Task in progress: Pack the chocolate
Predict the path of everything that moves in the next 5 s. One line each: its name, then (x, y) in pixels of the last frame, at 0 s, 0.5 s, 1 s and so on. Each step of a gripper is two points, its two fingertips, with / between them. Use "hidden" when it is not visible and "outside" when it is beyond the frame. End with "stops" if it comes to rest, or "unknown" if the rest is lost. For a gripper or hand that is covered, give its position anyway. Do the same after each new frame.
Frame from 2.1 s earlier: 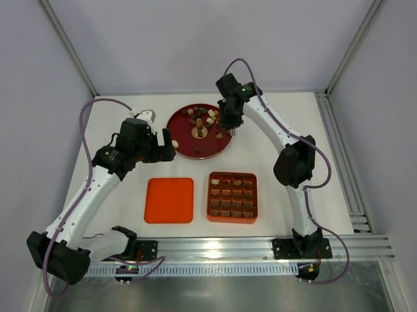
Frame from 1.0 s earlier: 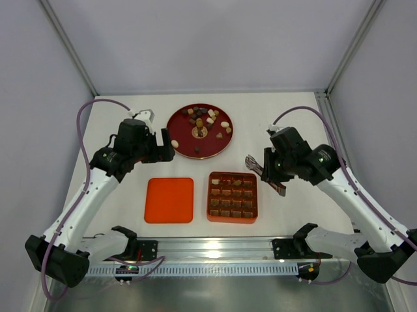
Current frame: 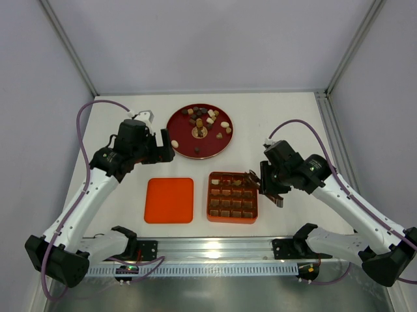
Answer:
metal tongs: (264, 189) (248, 161) (231, 138) (212, 137) (212, 135) (212, 135) (212, 137) (212, 138) (211, 137) (212, 134) (217, 134)
robot's right gripper: (261, 191)/(268, 191) (256, 181)/(265, 180) (225, 141)/(233, 139) (209, 142)/(217, 139) (210, 138)/(218, 136) (209, 137)/(217, 135) (209, 139)/(215, 137) (209, 139)/(214, 138) (209, 138)/(214, 137) (209, 136)/(214, 134) (214, 136)/(218, 135)

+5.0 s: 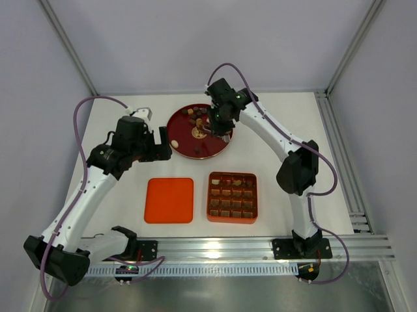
metal tongs: (216, 133) (225, 144) (233, 165) (235, 185) (235, 192) (235, 194) (231, 178) (213, 149) (210, 149) (210, 153) (210, 149)
dark chocolate piece: (205, 129) (211, 138) (215, 156) (216, 174) (215, 182) (215, 190) stops
robot's right gripper: (213, 136)/(218, 135) (224, 144)/(229, 143) (230, 168)/(235, 166) (234, 190)/(239, 188) (233, 196)/(238, 194) (231, 197)/(239, 195) (229, 183)/(237, 180) (208, 148)/(216, 145) (207, 153)/(215, 150) (207, 156)/(214, 153) (207, 150)/(212, 148)

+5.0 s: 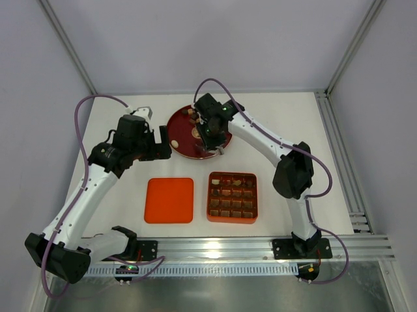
metal tongs: (210, 149) (212, 144) (212, 146) (212, 148) (211, 147) (213, 142) (223, 141) (230, 141) stops
dark chocolate piece: (198, 147) (200, 142) (200, 144) (199, 145) (200, 144) (202, 140) (213, 139) (220, 139) stops
robot's right gripper: (207, 151)/(212, 149) (208, 147)/(214, 145) (209, 150)/(216, 147) (208, 152)/(215, 150) (209, 151)/(214, 149) (208, 146)/(213, 144) (223, 142)/(230, 140) (227, 143)/(234, 141) (228, 144)/(236, 142) stops

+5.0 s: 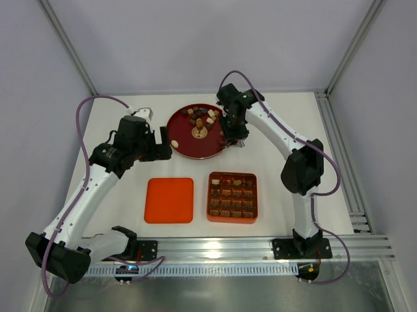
metal tongs: (232, 142) (229, 142) (227, 140) (226, 140) (227, 139) (232, 145) (240, 160) (246, 178) (248, 192) (248, 195) (248, 196)
dark chocolate piece: (222, 141) (219, 141) (217, 140) (216, 140) (216, 138) (219, 141) (223, 153) (227, 170) (228, 183) (227, 186) (227, 188)
robot's right gripper: (229, 146)/(236, 144) (226, 146)/(231, 144) (224, 144)/(229, 142) (223, 143)/(229, 142) (224, 143)/(230, 141) (229, 146)/(234, 144) (237, 161)/(243, 159) (244, 182)/(250, 180) (245, 194)/(250, 192) (244, 197)/(250, 195) (244, 197)/(251, 195)

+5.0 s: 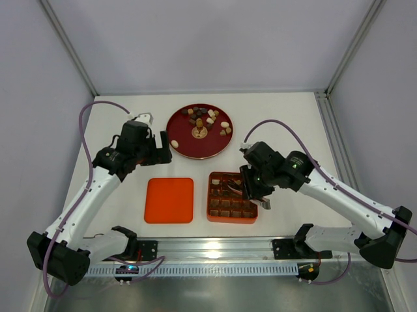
metal tongs: (248, 196) (257, 162) (266, 135) (267, 131) (265, 134) stops
orange square lid: (169, 200) (169, 200) (169, 200) (169, 200) (169, 200) (169, 200) (169, 200) (169, 200) (166, 195) (171, 190) (172, 188)
robot's left gripper: (147, 157)/(171, 155) (147, 158)/(171, 155) (146, 157)/(170, 155) (147, 158)/(171, 157) (148, 171)/(172, 169) (156, 179)/(178, 178) (173, 182)/(191, 184) (186, 187)/(196, 188) (192, 184)/(192, 184) (198, 178)/(198, 178) (196, 174)/(196, 174)
robot's right gripper: (244, 197)/(251, 195) (250, 174)/(258, 173) (260, 131)/(268, 132) (262, 135)/(273, 137) (259, 139)/(275, 141) (258, 139)/(277, 141) (265, 127)/(284, 131) (255, 142)/(272, 144) (240, 160)/(254, 161) (219, 181)/(231, 181) (199, 191)/(209, 190)

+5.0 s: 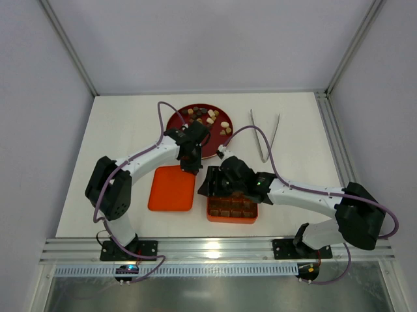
orange square lid: (172, 188) (175, 189) (170, 186) (176, 192) (180, 193) (183, 188) (197, 162) (220, 140) (224, 141) stops
robot's left gripper: (196, 174)/(196, 174) (197, 172)/(197, 172) (194, 171)/(195, 171) (193, 173)/(193, 173) (198, 170)/(198, 170) (186, 168)/(203, 163) (166, 143)/(187, 144) (202, 156)/(223, 177) (219, 151)/(235, 173) (226, 146)/(233, 157) (230, 147)/(231, 148)
robot's right gripper: (199, 191)/(209, 191) (188, 186)/(196, 186) (184, 184)/(190, 184) (182, 184)/(188, 185) (186, 188)/(190, 189) (190, 188)/(191, 188) (201, 166)/(203, 167) (228, 142)/(229, 143) (234, 138)/(235, 139) stops

